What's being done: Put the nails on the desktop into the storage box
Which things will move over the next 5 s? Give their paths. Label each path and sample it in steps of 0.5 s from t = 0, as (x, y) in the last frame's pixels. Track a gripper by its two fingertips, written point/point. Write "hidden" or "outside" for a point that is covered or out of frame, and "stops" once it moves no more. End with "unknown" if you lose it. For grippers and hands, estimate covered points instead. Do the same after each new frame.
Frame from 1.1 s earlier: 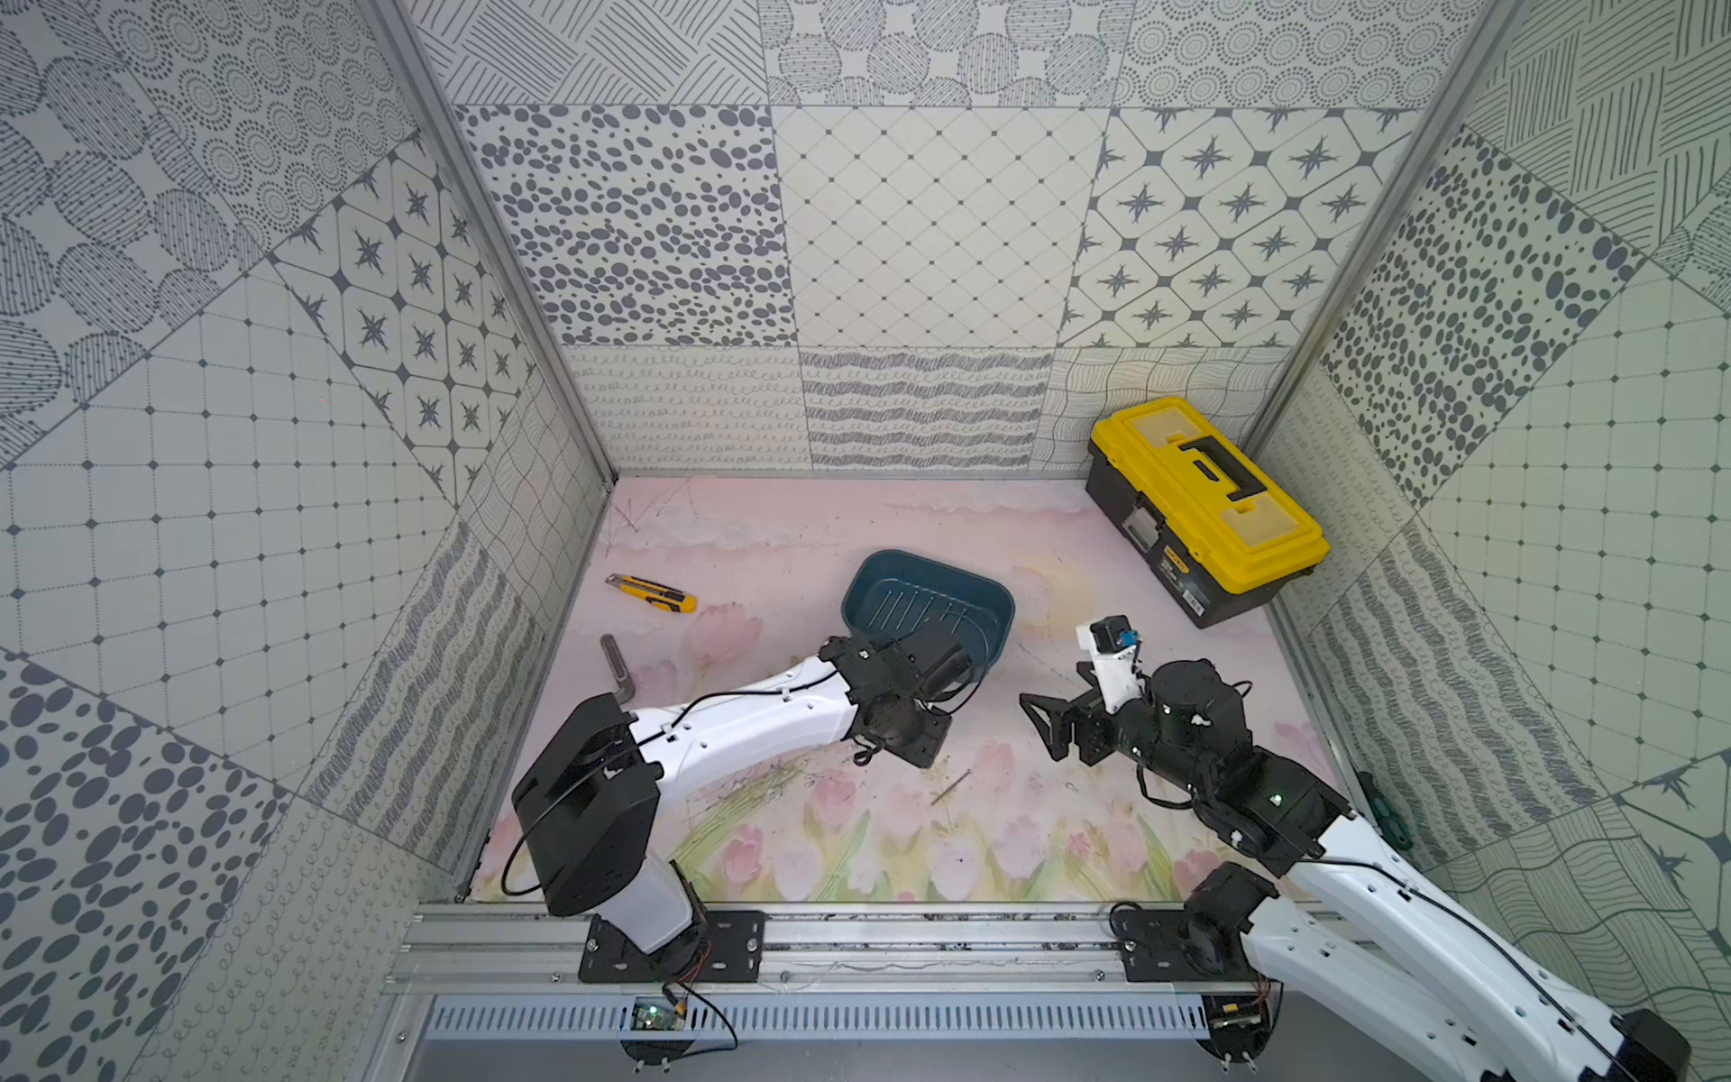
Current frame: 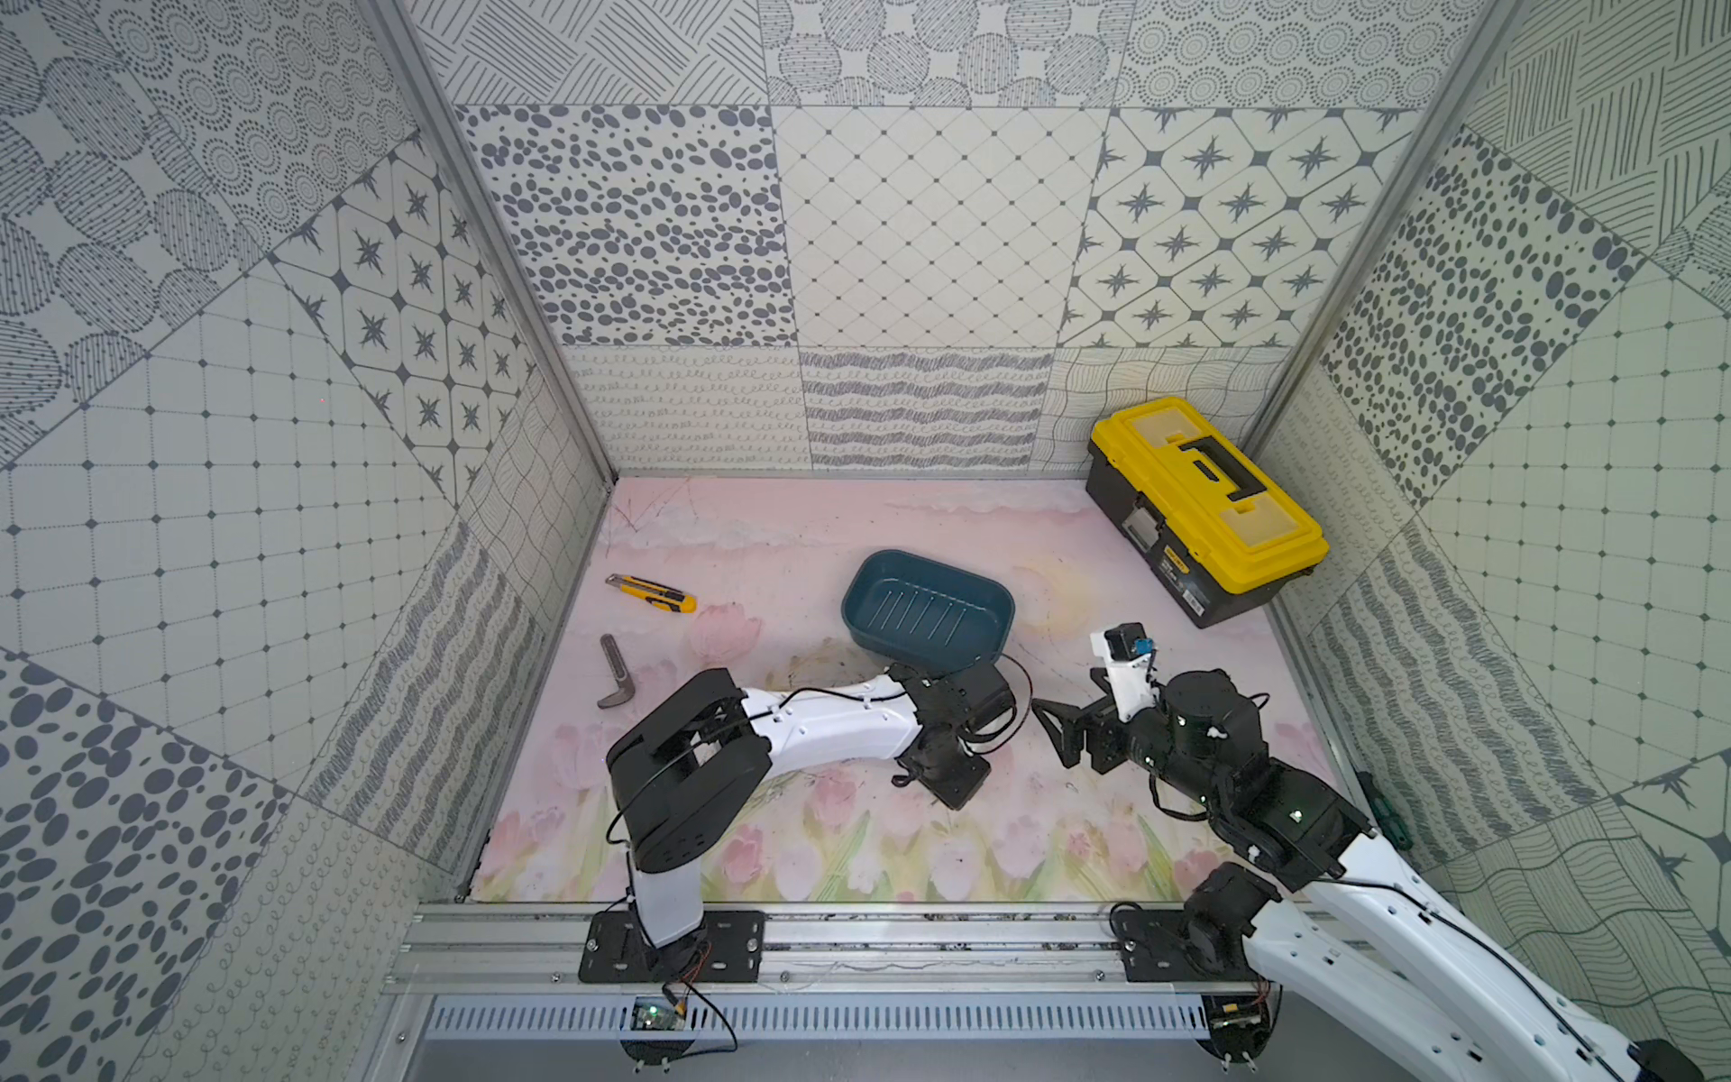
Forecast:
robot's left gripper: (947, 780)/(965, 795) (945, 779)/(961, 793) (949, 786)/(955, 792) (951, 789)/(952, 790) (929, 758)/(931, 759) (944, 666)/(945, 667) (971, 614)/(973, 615) stops

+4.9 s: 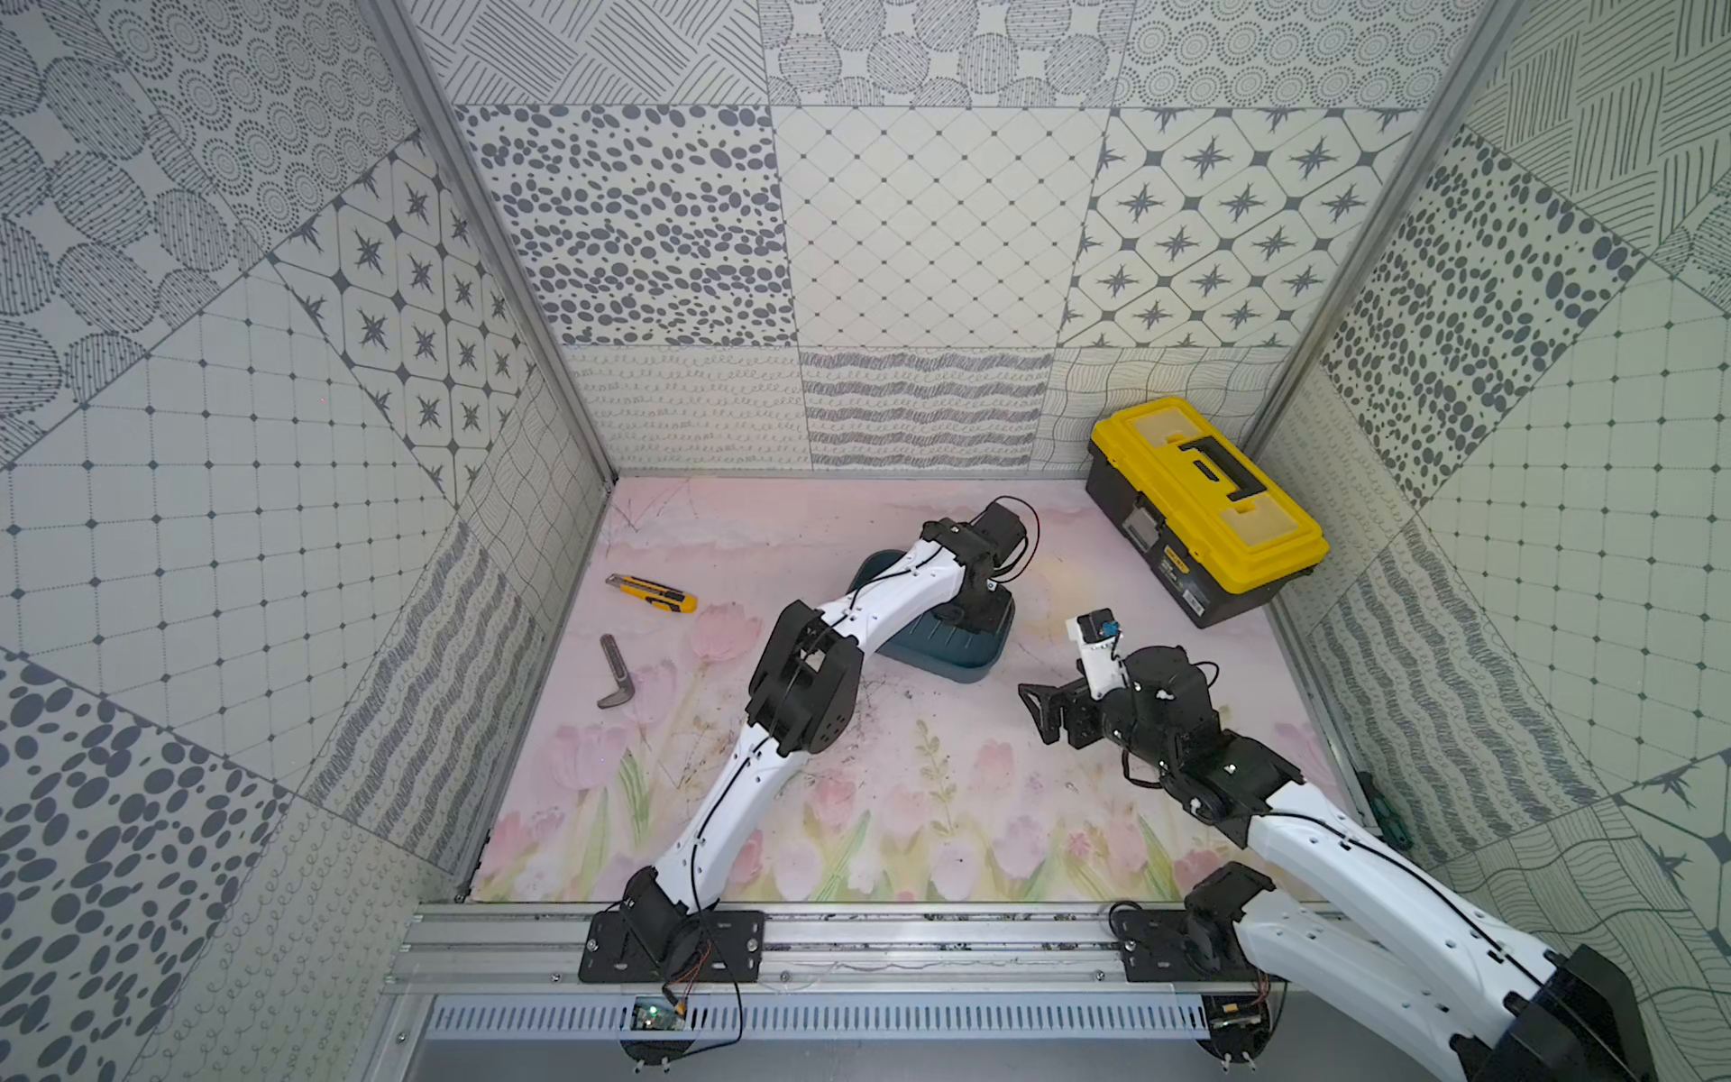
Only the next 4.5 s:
robot's left gripper: (978, 626)/(980, 627) (979, 628)/(980, 629) (981, 627)/(982, 628) (975, 625)/(986, 629) (974, 596)/(995, 603) (898, 551)/(933, 559) (770, 566)/(845, 583) (702, 647)/(769, 648) (696, 661)/(759, 656) (705, 639)/(767, 635)
robot's right gripper: (1020, 688)/(1078, 665) (1024, 685)/(1081, 662) (1026, 684)/(1083, 661) (1026, 683)/(1083, 661) (1026, 683)/(1083, 660) (1038, 607)/(1104, 597) (1083, 546)/(1154, 540) (1104, 598)/(1171, 597) (1099, 622)/(1162, 621) (1099, 616)/(1161, 616)

